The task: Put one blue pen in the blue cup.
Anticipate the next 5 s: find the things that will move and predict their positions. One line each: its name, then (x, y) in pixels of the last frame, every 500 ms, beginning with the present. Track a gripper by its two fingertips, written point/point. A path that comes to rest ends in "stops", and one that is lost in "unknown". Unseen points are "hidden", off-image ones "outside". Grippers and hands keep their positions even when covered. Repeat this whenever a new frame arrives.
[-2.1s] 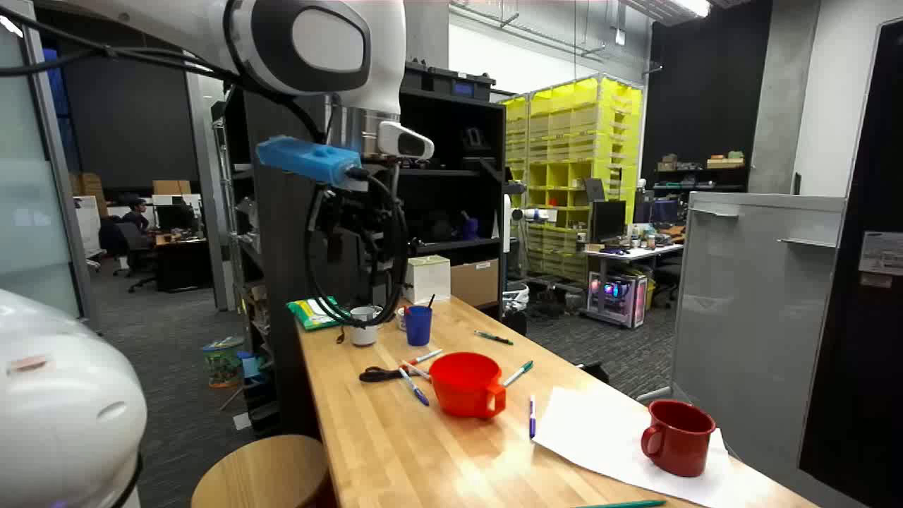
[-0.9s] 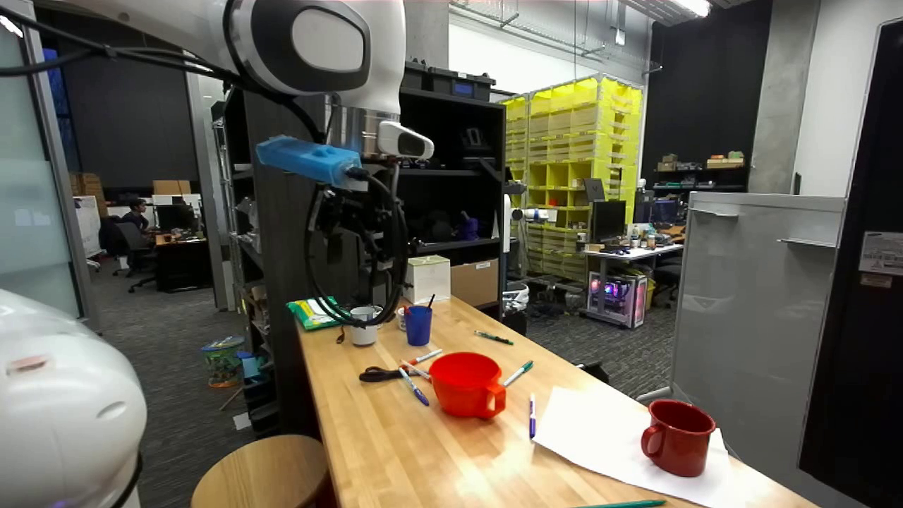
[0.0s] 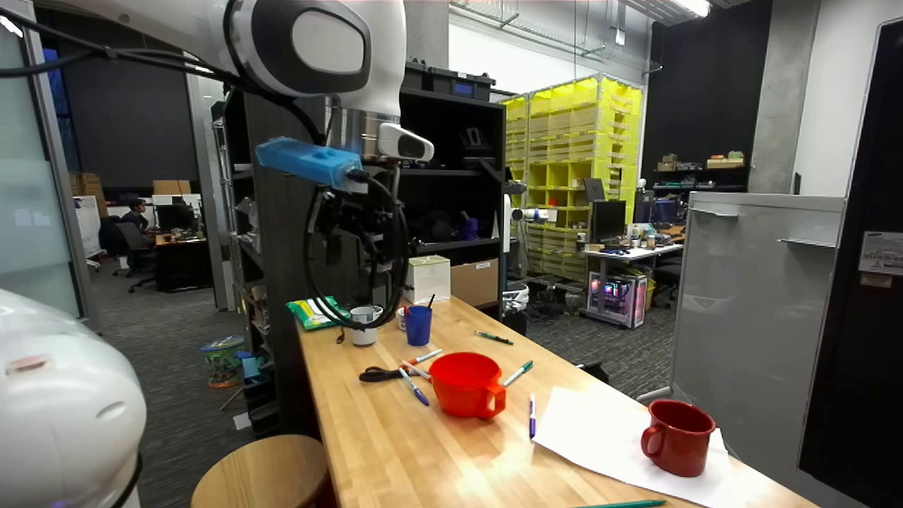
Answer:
gripper: (378, 290)/(337, 269) (360, 309)/(313, 289) (370, 316)/(320, 307) (376, 317)/(326, 311) (378, 320)/(328, 318) (395, 338)/(350, 340) (413, 342)/(376, 346) (423, 348)/(389, 351) (426, 330)/(393, 333) (403, 322)/(371, 324) (391, 337)/(358, 336)

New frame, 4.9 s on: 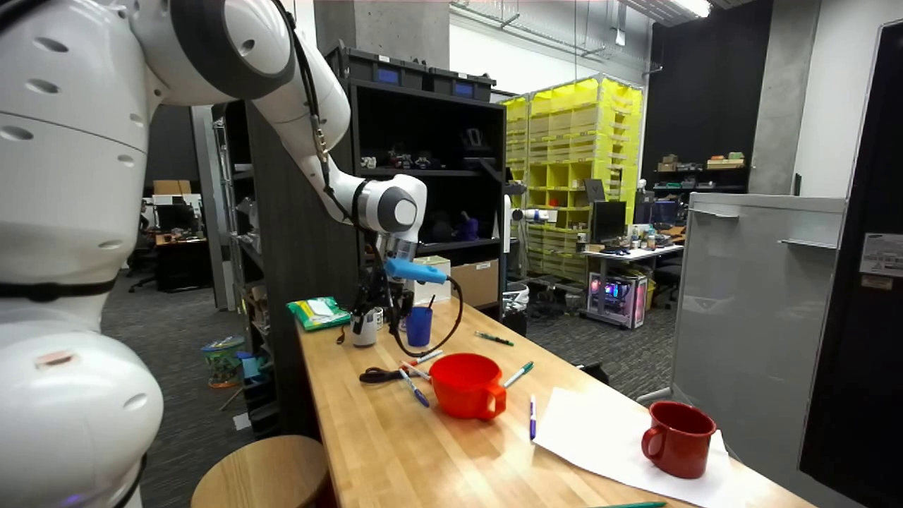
blue-capped pen: (413, 387) (413, 387) (413, 387) (413, 387) (413, 387) (413, 387) (413, 387) (411, 388) (412, 382) (417, 358) (412, 321)
red plastic bowl with handle: (467, 385) (467, 385) (473, 389) (476, 391) (477, 392) (481, 393) (485, 395) (487, 395) (487, 395) (491, 397) (494, 398)
gripper: (392, 334)/(359, 334) (392, 349)/(358, 347) (393, 359)/(359, 356) (401, 369)/(368, 368) (408, 375)/(375, 377) (415, 379)/(382, 384) (419, 385)/(388, 391) (412, 388)/(400, 391) (411, 385)/(406, 386) (421, 362)/(417, 364) (415, 324)/(411, 325)

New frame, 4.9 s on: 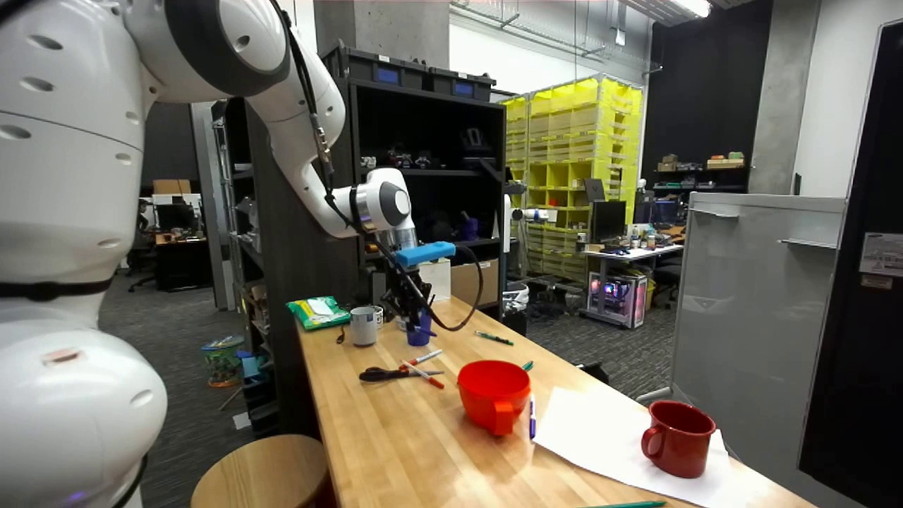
blue-capped pen: (415, 326) (395, 293) (389, 288) (394, 283) (398, 284) (401, 287) (403, 289) (404, 292) (405, 295) (408, 297) (411, 299)
gripper: (417, 330)/(414, 332) (399, 294)/(396, 295) (393, 288)/(390, 289) (400, 275)/(397, 276) (401, 275)/(398, 276) (402, 277)/(399, 278) (406, 282)/(403, 283) (405, 291)/(402, 292) stops

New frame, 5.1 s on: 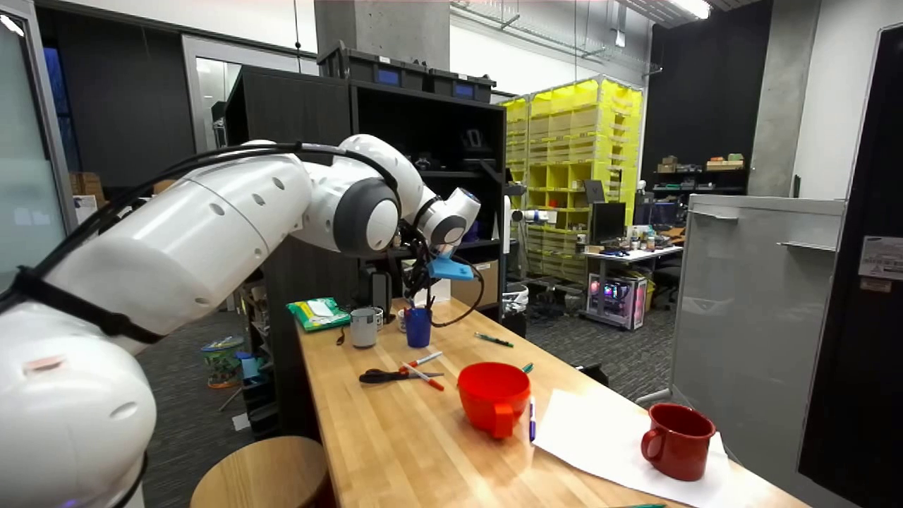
blue-capped pen: (412, 299) (414, 300) (418, 301) (419, 301) (420, 302) (420, 304) (418, 307) (421, 319) stops
gripper: (410, 295)/(407, 295) (412, 299)/(409, 299) (420, 293)/(416, 293) (420, 291)/(417, 291) (419, 292)/(416, 292) (421, 294)/(418, 294) (426, 295)/(414, 294) (434, 295)/(410, 292) (434, 292)/(410, 291) (423, 276)/(399, 277) (427, 262)/(401, 264)

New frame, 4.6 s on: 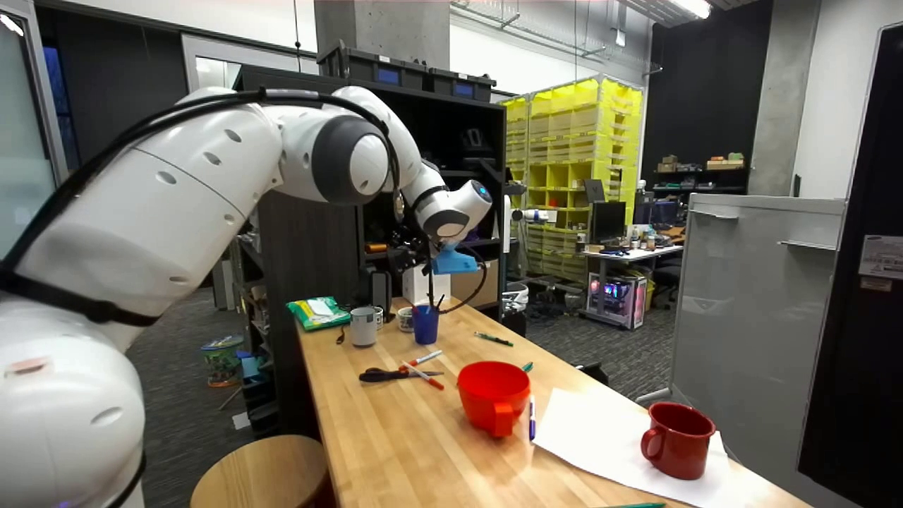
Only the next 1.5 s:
gripper: (422, 272)/(398, 274) (429, 262)/(402, 265) (443, 264)/(411, 269) (450, 269)/(413, 274)

